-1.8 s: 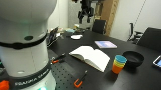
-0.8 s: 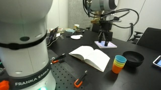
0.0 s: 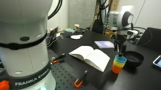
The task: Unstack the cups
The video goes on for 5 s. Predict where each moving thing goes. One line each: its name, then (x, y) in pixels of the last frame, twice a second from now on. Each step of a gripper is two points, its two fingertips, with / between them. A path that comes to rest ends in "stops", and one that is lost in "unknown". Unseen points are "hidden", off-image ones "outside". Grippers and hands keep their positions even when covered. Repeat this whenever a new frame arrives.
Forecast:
blue cup: (120, 62) (120, 62) (120, 62) (121, 62) (122, 60) (134, 52) (135, 57) (136, 64) (136, 69) (136, 71) (136, 72)
gripper: (120, 56)/(115, 51) (120, 58)/(116, 54) (120, 57)/(119, 56) (121, 58)/(120, 57) (121, 55)/(121, 55) (132, 47)/(132, 46) (143, 52)/(143, 52) (140, 60)/(140, 60) (136, 65)/(136, 65) (136, 69)/(135, 67) (138, 62)/(135, 57)

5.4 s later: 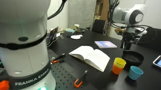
yellow cup: (119, 64) (119, 64) (119, 64) (119, 64) (119, 64) (120, 65) (122, 64) (123, 62) (124, 60) (128, 58) (128, 62)
yellow cup: (118, 66) (118, 66) (118, 66) (118, 66) (118, 66) (119, 67) (121, 66) (122, 64) (123, 62) (127, 60) (127, 64)
gripper: (125, 53)/(122, 49) (115, 55)/(113, 51) (117, 59)/(114, 54) (121, 62)/(118, 57) (122, 63)/(119, 57) (121, 62)/(120, 60) (121, 61)/(120, 60) (122, 58)/(122, 58) (123, 57)/(123, 56) (128, 52)/(128, 52) (128, 58)/(128, 57)

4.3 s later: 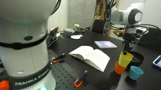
yellow cup: (126, 59) (130, 58) (126, 67) (122, 71) (120, 74) (120, 74) (120, 74) (120, 74) (120, 74) (120, 75) (122, 74)
yellow cup: (125, 60) (129, 60) (125, 69) (121, 73) (119, 76) (119, 76) (119, 76) (119, 76) (119, 76) (119, 77) (120, 77)
gripper: (125, 55)/(124, 54) (129, 53)/(129, 53) (126, 62)/(126, 62) (122, 66)/(122, 66) (120, 70)/(120, 69) (121, 71)/(122, 68) (123, 72)/(123, 66) (123, 71)/(123, 65) (122, 72)/(123, 67) (123, 72)/(123, 70) (123, 69)/(123, 69)

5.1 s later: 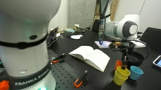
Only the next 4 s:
yellow cup: (122, 74) (130, 70) (142, 70) (144, 74) (145, 79) (145, 83) (143, 84) stops
gripper: (123, 69)/(123, 68) (130, 64)/(130, 64) (143, 63)/(143, 63) (148, 72)/(148, 72) (150, 76)/(150, 75) (147, 78)/(146, 77) (145, 79)/(143, 73) (140, 65)/(137, 59) (125, 51)/(122, 47)

